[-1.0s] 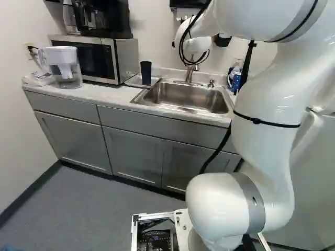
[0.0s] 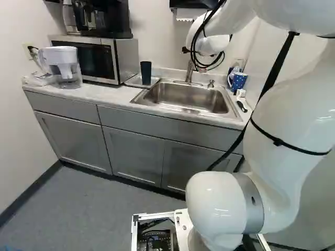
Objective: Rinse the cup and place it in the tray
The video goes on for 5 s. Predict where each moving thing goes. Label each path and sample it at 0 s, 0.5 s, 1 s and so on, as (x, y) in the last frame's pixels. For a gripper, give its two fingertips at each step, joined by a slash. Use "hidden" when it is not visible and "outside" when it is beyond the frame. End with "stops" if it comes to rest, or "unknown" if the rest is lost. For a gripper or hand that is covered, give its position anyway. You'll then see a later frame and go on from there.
robot gripper: (184, 53)/(210, 56) (184, 60)/(211, 64) (184, 68)/(211, 72) (184, 74)/(211, 78) stops

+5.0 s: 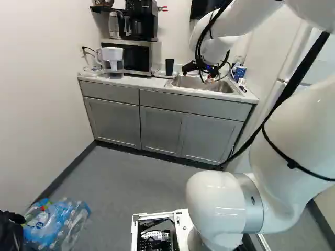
robot gripper: (184, 74)/(211, 78) (184, 74)/(211, 78) (184, 74)/(211, 78) (183, 76)/(210, 80) (181, 82)/(209, 85) (178, 89)/(207, 93) (175, 98)/(204, 102) (173, 106)/(202, 110) (172, 111)/(201, 116) (171, 114)/(201, 119) (171, 115)/(201, 119)

